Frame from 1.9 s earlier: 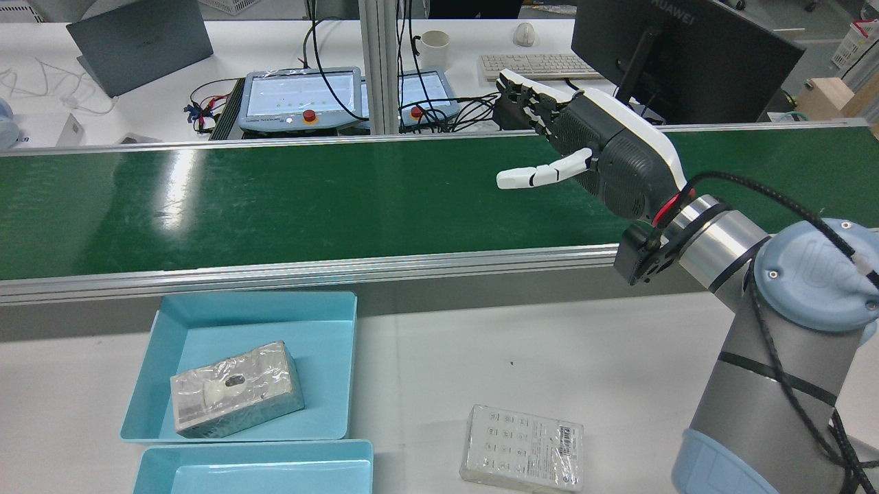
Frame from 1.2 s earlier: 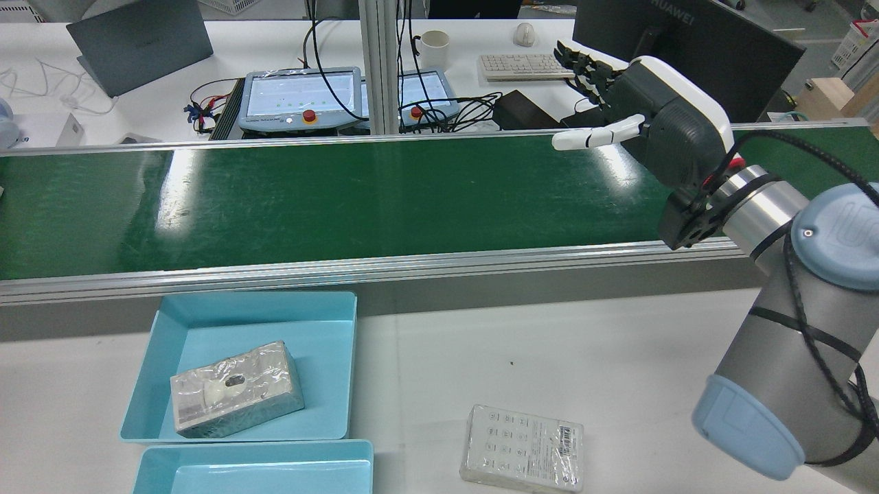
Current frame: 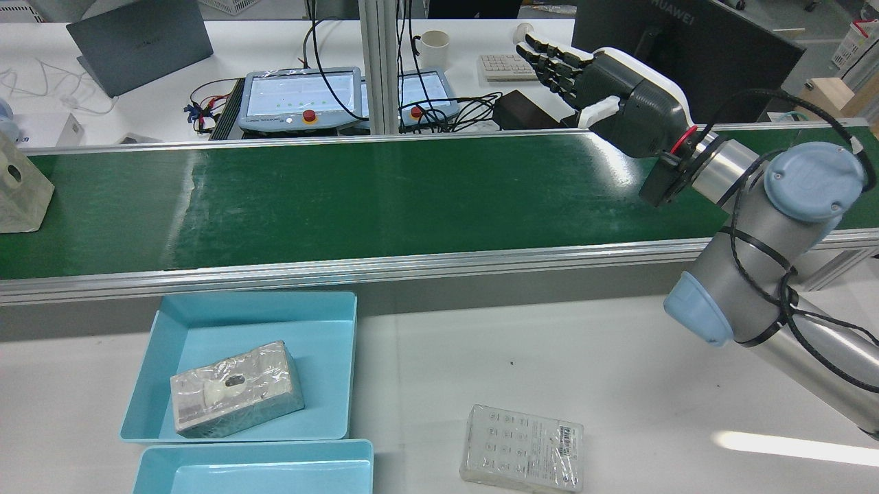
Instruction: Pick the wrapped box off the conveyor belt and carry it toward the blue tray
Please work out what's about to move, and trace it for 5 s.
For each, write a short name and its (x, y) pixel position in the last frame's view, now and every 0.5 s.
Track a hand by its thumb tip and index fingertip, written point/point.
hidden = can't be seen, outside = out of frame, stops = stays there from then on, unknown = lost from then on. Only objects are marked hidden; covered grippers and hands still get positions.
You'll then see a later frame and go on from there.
tall white plastic-wrapped box: (11, 180) (22, 172) (36, 169) (53, 168) (69, 167) (86, 166) (110, 165) (133, 163) (157, 162) (180, 161) (203, 161)
five-fingered robot hand: (581, 125)/(526, 34) (533, 125)/(505, 2) (543, 126)/(539, 10) (546, 125)/(543, 12) (550, 123)/(547, 14) (554, 121)/(554, 12) (575, 96)/(574, 1) (578, 97)/(571, 1) (570, 102)/(562, 9) (563, 107)/(553, 17) (555, 111)/(544, 25)

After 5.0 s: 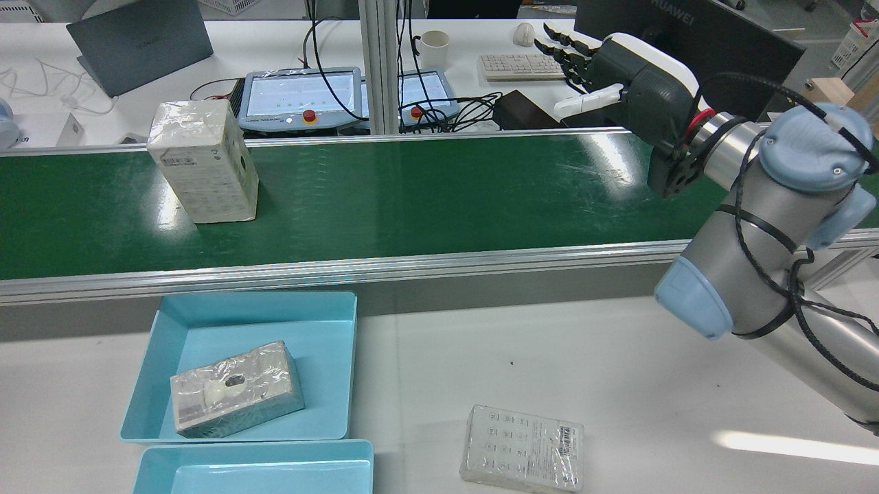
tall white plastic-wrapped box: (203, 161) (227, 159) (249, 159) (272, 158) (296, 157) (319, 156) (341, 156) (364, 154) (386, 154) (409, 153) (432, 152)
five-fingered robot hand: (555, 111)/(544, 25) (551, 110)/(543, 27) (525, 141)/(525, 52) (519, 153)/(520, 56) (511, 158)/(515, 58) (505, 156)/(510, 59) (503, 158)/(509, 61) (503, 157)/(508, 61) (500, 156)/(507, 61) (497, 160)/(503, 66) (492, 168)/(497, 74)

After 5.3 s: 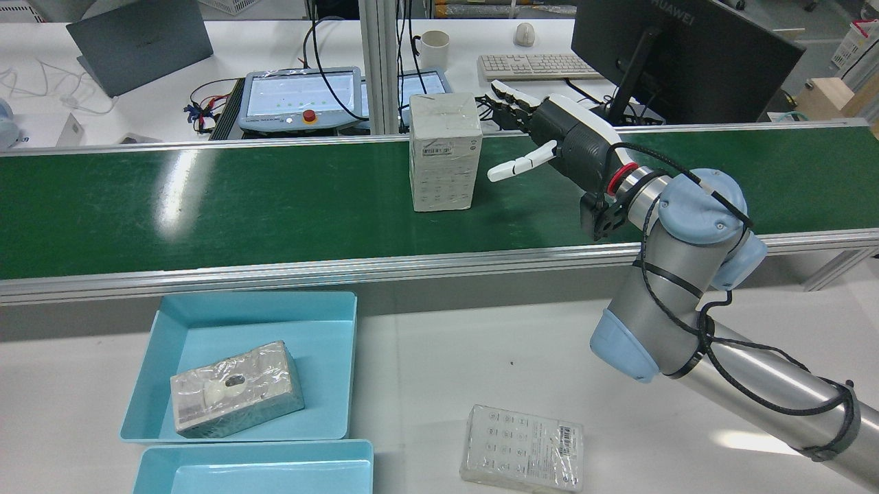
tall white plastic-wrapped box: (445, 151) (464, 151) (479, 151) (490, 152) (501, 152) (503, 146) (485, 138) (393, 148) (318, 224) (284, 265) (266, 298)
five-fingered robot hand: (489, 176)/(493, 82) (488, 176)/(492, 84) (488, 176)/(490, 85) (489, 173)/(492, 92) (491, 169)/(493, 99) (492, 147)/(494, 95) (474, 124)/(478, 86) (379, 139)/(389, 88) (295, 226)/(307, 158) (256, 271)/(271, 202) (236, 309)/(254, 233)

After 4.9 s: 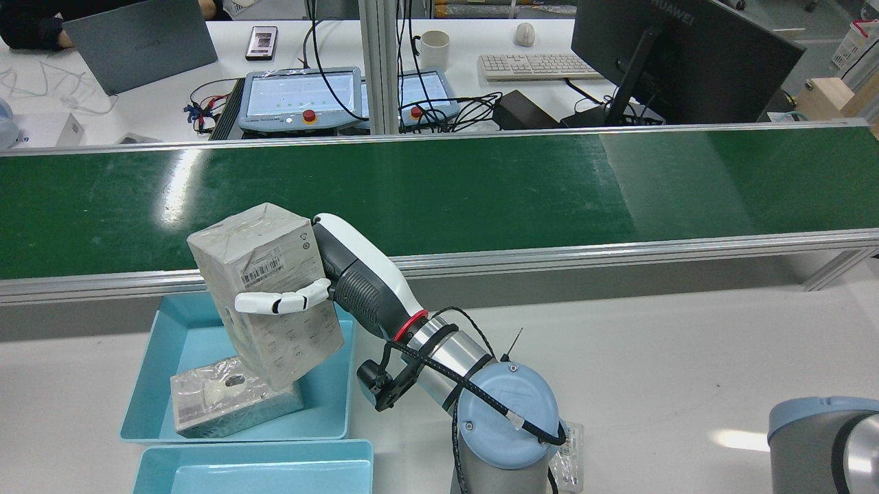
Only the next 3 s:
tall white plastic-wrapped box: (266, 294) (264, 318) (272, 310) (259, 283) (278, 338) (291, 334) (309, 336)
gray plastic-wrapped box: (236, 390) (236, 390) (236, 390) (236, 390) (222, 392) (219, 392) (214, 391)
five-fingered robot hand: (236, 302)/(254, 229) (235, 336)/(253, 246) (255, 360)/(249, 212) (265, 329)/(263, 180) (266, 318)/(267, 170) (276, 309)/(276, 163) (309, 290)/(305, 145)

